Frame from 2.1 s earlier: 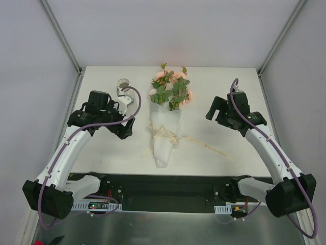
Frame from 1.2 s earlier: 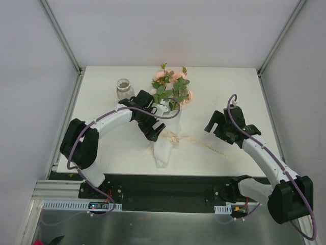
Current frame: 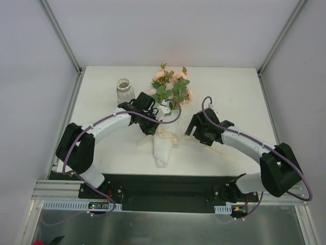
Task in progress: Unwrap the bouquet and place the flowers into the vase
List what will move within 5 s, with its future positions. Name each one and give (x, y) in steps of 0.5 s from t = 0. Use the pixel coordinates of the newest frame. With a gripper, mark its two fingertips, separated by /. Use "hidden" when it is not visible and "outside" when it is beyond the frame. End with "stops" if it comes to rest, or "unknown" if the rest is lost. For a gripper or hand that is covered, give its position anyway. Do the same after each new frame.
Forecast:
cream ribbon: (173, 138) (172, 138) (171, 137) (168, 132) (164, 134) (163, 141) stops
translucent white wrapping paper: (165, 132) (165, 132) (165, 131) (164, 125) (161, 125) (158, 130) (158, 130) (158, 130) (159, 129) (159, 128) (161, 128)
robot's left gripper: (154, 133)/(154, 134) (152, 132)/(153, 132) (151, 133)/(151, 133) (139, 127)/(139, 128) (96, 124)/(110, 133) (96, 126)/(111, 137) (94, 124)/(110, 131) (95, 127)/(112, 132) stops
robot's right gripper: (186, 134)/(200, 141) (180, 130)/(192, 141) (179, 135)/(179, 136) (194, 125)/(194, 125) (230, 121)/(236, 127) (212, 123)/(231, 129) (154, 150)/(166, 134) (148, 158)/(154, 142) (150, 145)/(156, 131) (153, 134)/(166, 124) (179, 131)/(199, 131)

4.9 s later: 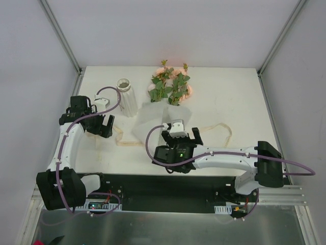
translucent white wrapping paper: (160, 128) (170, 131) (174, 134) stops
robot's left gripper: (95, 127)/(111, 134) (93, 123)/(109, 130) (91, 121)/(108, 129) (106, 114)/(120, 126) (130, 103)/(141, 115) (131, 101)/(142, 113) (129, 105)/(140, 117) (128, 105)/(139, 117) (126, 106)/(137, 119) stops
robot's right gripper: (177, 132)/(197, 130) (209, 121)/(228, 131) (197, 114)/(215, 119) (169, 107)/(180, 105) (169, 116)/(176, 115) (168, 117)/(173, 116) (170, 115)/(176, 113) (167, 119)/(171, 117) (168, 119)/(175, 117) (170, 118)/(176, 116) (170, 116)/(171, 116)

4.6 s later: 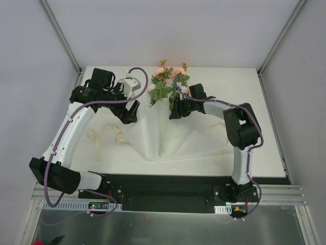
translucent white wrapping paper: (174, 135) (175, 134) (175, 133) (174, 141) (177, 144) (179, 143) (181, 142) (184, 145) (187, 147) (181, 157) (174, 165)
robot's left gripper: (126, 107)/(137, 120) (125, 107)/(137, 120) (127, 106)/(138, 119) (138, 95)/(146, 110) (140, 101)/(148, 116) (151, 113)/(156, 129) (161, 141)/(162, 157) (143, 156)/(143, 174) (141, 144)/(141, 164) (155, 125)/(160, 143) (148, 126)/(156, 141)
robot's right gripper: (170, 118)/(174, 116) (171, 117)/(171, 117) (170, 114)/(171, 114) (171, 133)/(171, 133) (174, 170)/(179, 156) (183, 179)/(187, 164) (211, 144)/(221, 132) (188, 131)/(197, 127) (175, 176)/(180, 170) (180, 191)/(185, 183) (189, 162)/(197, 157)

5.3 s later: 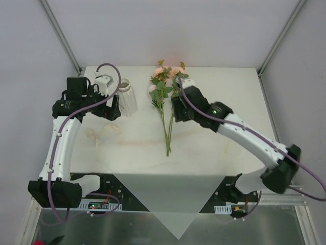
long peach rose stem: (162, 94) (162, 94) (162, 94) (162, 94) (164, 78) (153, 45) (134, 20) (126, 17) (125, 17) (121, 23) (107, 37)
robot's left gripper: (104, 106)/(121, 113) (86, 122)/(102, 120) (87, 123)/(102, 122) (87, 123)/(103, 122) (86, 122)/(102, 122) (86, 122)/(103, 121) (87, 123)/(104, 122) stops
robot's right gripper: (175, 115)/(184, 113) (160, 109)/(168, 106) (160, 106)/(166, 105) (165, 107)/(166, 107) (167, 106)/(168, 106) (156, 63)/(156, 63) (127, 27)/(127, 27) (120, 32)/(120, 32) (121, 30)/(121, 30) (118, 41)/(118, 41) (113, 63)/(115, 62)

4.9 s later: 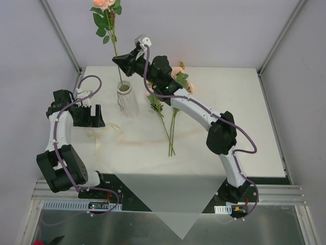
long peach rose stem: (112, 32) (95, 51) (90, 57) stops
pale pink rose stem: (158, 108) (158, 108) (158, 108) (158, 108) (158, 108) (158, 108) (151, 82) (141, 41) (130, 34) (121, 52) (117, 62)
robot's left gripper: (88, 124)/(104, 124) (88, 124)/(104, 125) (88, 125)/(104, 126) (86, 137)/(103, 141) (86, 137)/(103, 141) (86, 135)/(102, 139) stops
robot's right gripper: (113, 59)/(113, 58) (112, 74)/(120, 68) (143, 89)/(153, 84) (153, 106)/(162, 102) (155, 116)/(163, 113) (159, 112)/(159, 112) (152, 80)/(152, 80) (139, 30)/(140, 30) (125, 36)/(125, 35) (119, 49)/(120, 48) (126, 82)/(140, 73)

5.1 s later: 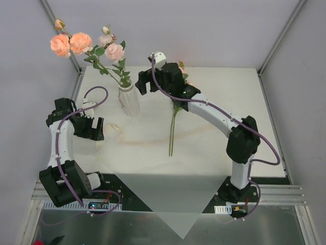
long peach rose stem: (177, 95) (177, 95) (177, 95) (175, 95) (166, 95) (162, 97) (162, 97) (163, 97) (162, 97) (155, 99) (148, 101)
robot's right gripper: (136, 84)/(151, 76) (173, 104)/(182, 103) (173, 109)/(179, 109) (172, 106)/(177, 106) (175, 109)/(175, 109) (167, 105)/(178, 104) (158, 105)/(167, 104) (161, 108)/(166, 107) (164, 108)/(164, 108) (162, 101)/(162, 101) (162, 72)/(162, 72)

